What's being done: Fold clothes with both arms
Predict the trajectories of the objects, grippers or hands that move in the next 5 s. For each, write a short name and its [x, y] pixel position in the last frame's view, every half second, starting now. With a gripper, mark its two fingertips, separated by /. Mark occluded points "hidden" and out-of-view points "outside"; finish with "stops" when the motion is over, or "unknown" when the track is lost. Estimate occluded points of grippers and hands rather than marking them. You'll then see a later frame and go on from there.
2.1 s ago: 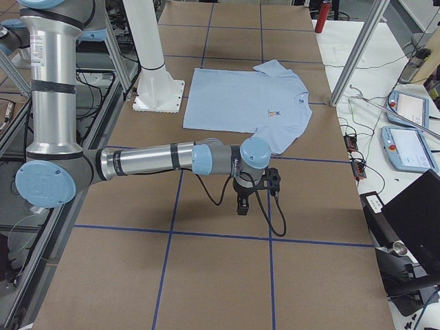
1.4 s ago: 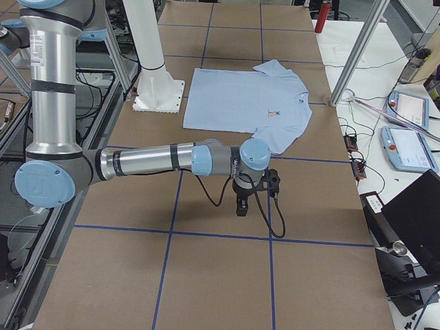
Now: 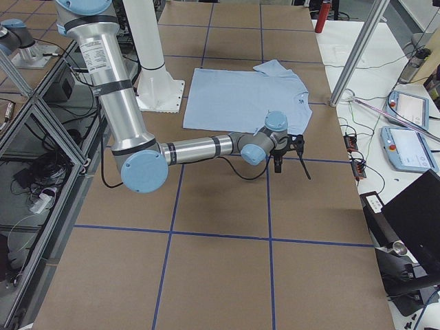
robot's left gripper: outside outside outside outside outside outside [259, 16]/[256, 19] [270, 41]/[270, 45] [272, 54]/[274, 59] [272, 59]/[273, 64] [272, 62]/[273, 65]
robot's right gripper: [279, 154]/[278, 171] [285, 144]/[284, 159] [280, 148]/[279, 159] [279, 149]/[279, 151] [281, 124]/[281, 124] [281, 110]/[281, 111] [274, 94]/[271, 104] [258, 102]/[254, 118] [255, 117]/[250, 132] stops

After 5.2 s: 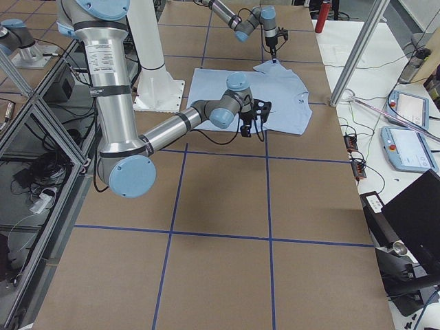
robot's left gripper: [274, 63]/[274, 64] [276, 69]/[276, 69] [274, 82]/[274, 83] [261, 74]/[264, 77] [253, 66]/[255, 68] [253, 66]/[255, 68] [253, 66]/[255, 68] [253, 66]/[255, 68] [252, 66]/[254, 68] [230, 64]/[233, 67] [209, 65]/[212, 70]
robot's right gripper: [255, 120]/[249, 136] [255, 124]/[249, 139] [255, 125]/[249, 140] [243, 120]/[237, 134] [209, 117]/[200, 130] [190, 119]/[181, 129] [186, 121]/[178, 130] [185, 123]/[180, 129] [184, 124]/[184, 124] [186, 121]/[186, 121] [186, 120]/[186, 120]

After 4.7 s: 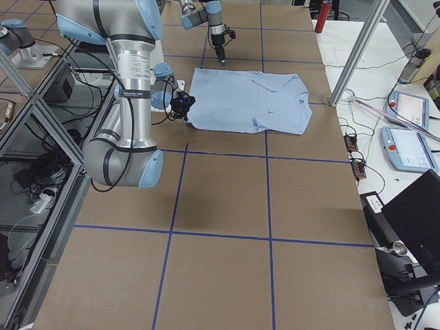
light blue T-shirt: [250, 102] [250, 102] [250, 102] [250, 102] [250, 102] [249, 101] [248, 100] [249, 101] [250, 101] [255, 102] [264, 102]
robot's left gripper: [221, 64]/[224, 68] [205, 67]/[208, 72] [196, 69]/[199, 74] [194, 71]/[196, 74] [194, 71]/[195, 73] [194, 72]/[195, 72] [189, 66]/[189, 66] [188, 57]/[188, 57] [217, 60]/[217, 60] [252, 62]/[252, 62] [278, 65]/[278, 65]
robot's right gripper: [186, 120]/[186, 120] [186, 120]/[186, 120] [186, 120]/[186, 120] [186, 120]/[186, 120] [186, 120]/[186, 120] [186, 120]/[186, 120] [180, 118]/[180, 118] [179, 111]/[179, 111] [209, 109]/[209, 109] [249, 116]/[248, 116] [279, 121]/[279, 121]

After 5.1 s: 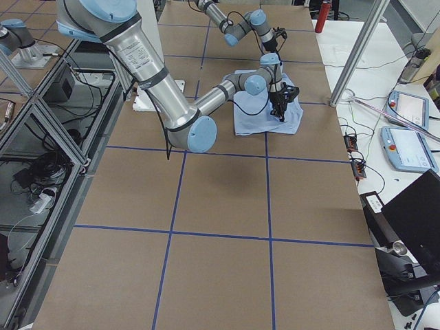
light blue T-shirt: [266, 102] [267, 102] [269, 102] [269, 102] [269, 102] [269, 102] [269, 102] [260, 106] [246, 111] [232, 116] [223, 117]
robot's left gripper: [280, 66]/[281, 66] [286, 67]/[286, 67] [287, 65]/[288, 67] [288, 61]/[289, 64] [286, 60]/[287, 63] [286, 60]/[287, 63] [286, 60]/[287, 63] [286, 60]/[287, 63] [286, 59]/[287, 62] [277, 59]/[278, 61] [261, 64]/[262, 65]
robot's right gripper: [282, 122]/[282, 122] [289, 126]/[289, 126] [290, 121]/[287, 125] [260, 118]/[255, 124] [245, 127]/[238, 134] [243, 129]/[236, 136] [241, 130]/[236, 136] [239, 133]/[238, 133] [232, 128]/[232, 128] [184, 118]/[184, 118] [159, 109]/[157, 111]

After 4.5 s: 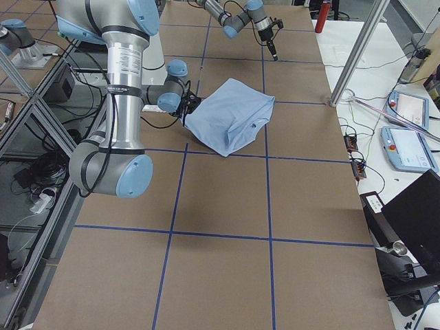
light blue T-shirt: [230, 116] [223, 117] [215, 118] [208, 118] [208, 118] [208, 118] [228, 111] [247, 105] [251, 105] stops
robot's left gripper: [275, 59]/[276, 61] [259, 65]/[261, 66] [232, 74]/[237, 77] [219, 82]/[223, 86] [219, 85]/[220, 86] [222, 83]/[222, 83] [245, 77]/[245, 77] [285, 78]/[285, 78] [284, 74]/[286, 76] [273, 67]/[276, 69] [273, 67]/[275, 69]
robot's right gripper: [180, 117]/[180, 117] [160, 108]/[157, 111] [193, 104]/[182, 115] [208, 106]/[196, 117] [209, 106]/[197, 118] [210, 110]/[198, 121] [212, 108]/[199, 120] [213, 104]/[201, 116] [219, 101]/[208, 113] [214, 106]/[208, 117] [211, 110]/[210, 118]

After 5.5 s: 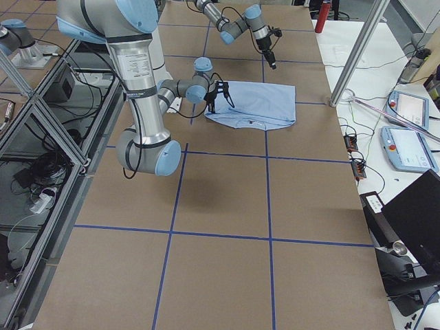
robot's left gripper: [272, 68]/[275, 70] [272, 68]/[275, 70] [272, 68]/[275, 70] [272, 68]/[275, 70] [269, 61]/[271, 62] [267, 58]/[269, 59] [267, 58]/[269, 59] [267, 58]/[269, 59] [267, 58]/[269, 59] [267, 58]/[269, 59] [256, 62]/[258, 62]
robot's right gripper: [213, 113]/[213, 113] [211, 116]/[211, 116] [206, 117]/[206, 117] [207, 110]/[205, 119] [212, 107]/[204, 116] [215, 108]/[205, 117] [214, 110]/[204, 119] [213, 112]/[204, 119] [211, 115]/[207, 119] [209, 116]/[209, 116] [208, 111]/[207, 112]

